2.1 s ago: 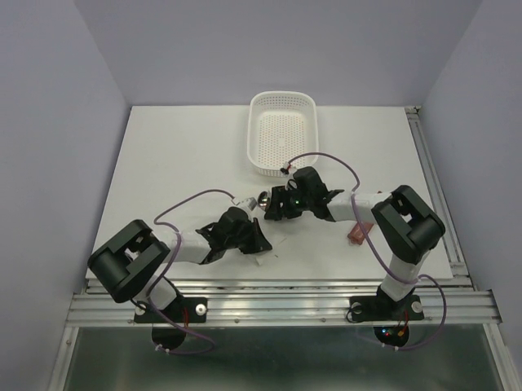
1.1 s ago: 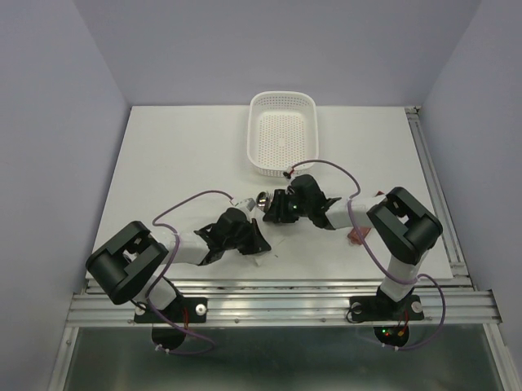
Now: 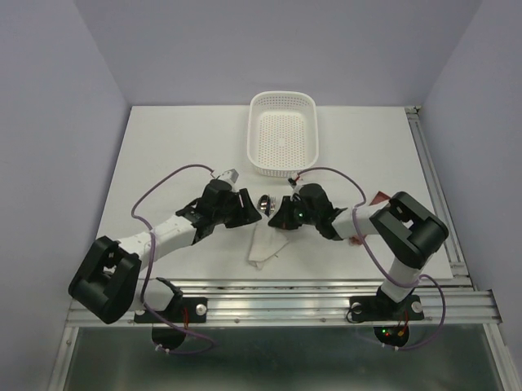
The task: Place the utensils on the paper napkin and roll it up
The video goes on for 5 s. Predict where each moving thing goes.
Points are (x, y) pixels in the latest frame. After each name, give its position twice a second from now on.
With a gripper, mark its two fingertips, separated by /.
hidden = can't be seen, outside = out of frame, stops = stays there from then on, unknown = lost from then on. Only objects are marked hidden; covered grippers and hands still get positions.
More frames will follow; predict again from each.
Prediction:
white paper napkin wrapped around metal utensils: (267, 235) (272, 238) (274, 233) (276, 234) (276, 237) (276, 237) (277, 236) (279, 233) (282, 228) (282, 225) (282, 222)
robot's left gripper: (248, 219)/(261, 216) (251, 237)/(265, 235) (256, 239)/(269, 238) (259, 229)/(272, 230) (261, 231)/(274, 234) (269, 236)/(278, 239) (273, 240)/(276, 241) (276, 238)/(278, 239) (281, 231)/(282, 232) (282, 229)/(283, 229) (282, 227)/(283, 227)
robot's right gripper: (268, 224)/(268, 224) (273, 226)/(273, 226) (272, 220)/(272, 220) (273, 221)/(273, 221) (272, 225)/(272, 225) (272, 226)/(272, 226) (271, 226)/(271, 226) (273, 222)/(276, 221) (281, 210)/(284, 209) (284, 226)/(288, 225) (282, 227)/(288, 226)

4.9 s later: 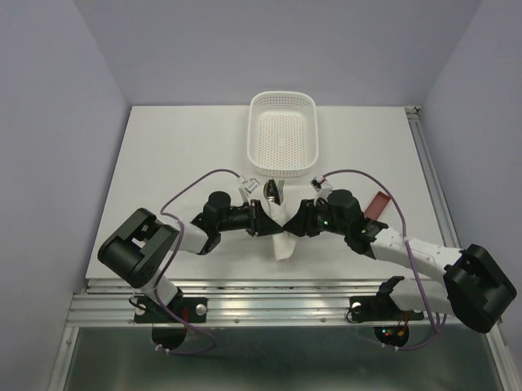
white paper napkin wrapped around metal utensils: (282, 222) (282, 220) (281, 218) (281, 217) (281, 216) (283, 214) (285, 212) (287, 211) stops
robot's left gripper: (282, 227)/(283, 228) (282, 225)/(283, 225) (283, 223)/(284, 224) (284, 222)/(285, 223) (285, 223)/(286, 223) (286, 222)/(287, 222) (289, 218)/(290, 219) (292, 203)/(296, 210) stops

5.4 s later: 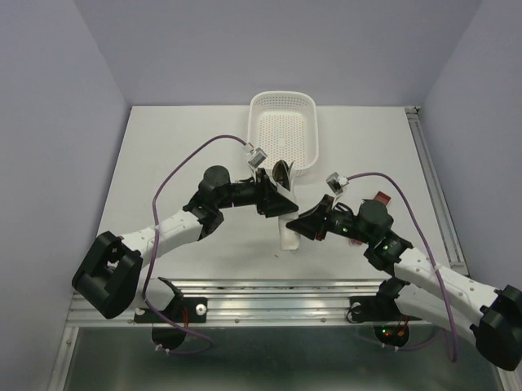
white paper napkin wrapped around metal utensils: (287, 208) (288, 208) (287, 209) (286, 209) (285, 210) (285, 211) (285, 211) (285, 210) (286, 208) (288, 205) (284, 190)
robot's left gripper: (294, 200)/(299, 206) (297, 203)/(298, 204) (298, 204)/(298, 206) (296, 205)/(297, 206) (296, 206)/(297, 207) (296, 206)/(296, 208) (296, 206)/(297, 207) (296, 206)/(297, 207) (296, 206)/(297, 208) (296, 196)/(299, 203) (284, 182)/(294, 193)
robot's right gripper: (285, 224)/(286, 223) (286, 224)/(287, 222) (287, 221)/(291, 217) (286, 215)/(287, 214) (285, 227)/(289, 221) (285, 239)/(288, 233) (286, 238)/(287, 237) (289, 230)/(295, 222) (285, 221)/(286, 220) (286, 218)/(287, 216) (284, 205)/(286, 204)

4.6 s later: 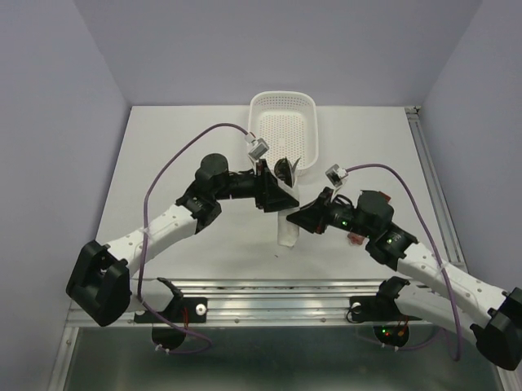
white paper napkin wrapped around metal utensils: (288, 204) (283, 187) (268, 154) (273, 129) (276, 126) (278, 136) (280, 140) stops
robot's left gripper: (295, 193)/(299, 201) (278, 179)/(290, 189) (257, 177)/(272, 185) (238, 176)/(257, 182) (235, 180)/(255, 184) (235, 181)/(256, 184) (235, 178)/(255, 182) (234, 173)/(254, 177) (231, 172)/(253, 176) (220, 159)/(245, 162) (210, 150)/(236, 152)
robot's right gripper: (286, 216)/(287, 215) (284, 202)/(285, 200) (269, 164)/(271, 163) (271, 125)/(273, 124) (275, 136)/(277, 137) (276, 143)/(278, 143) (279, 146)/(281, 147) (279, 143)/(285, 147) (281, 136)/(292, 141) (285, 124)/(303, 132) (329, 150)/(350, 155)

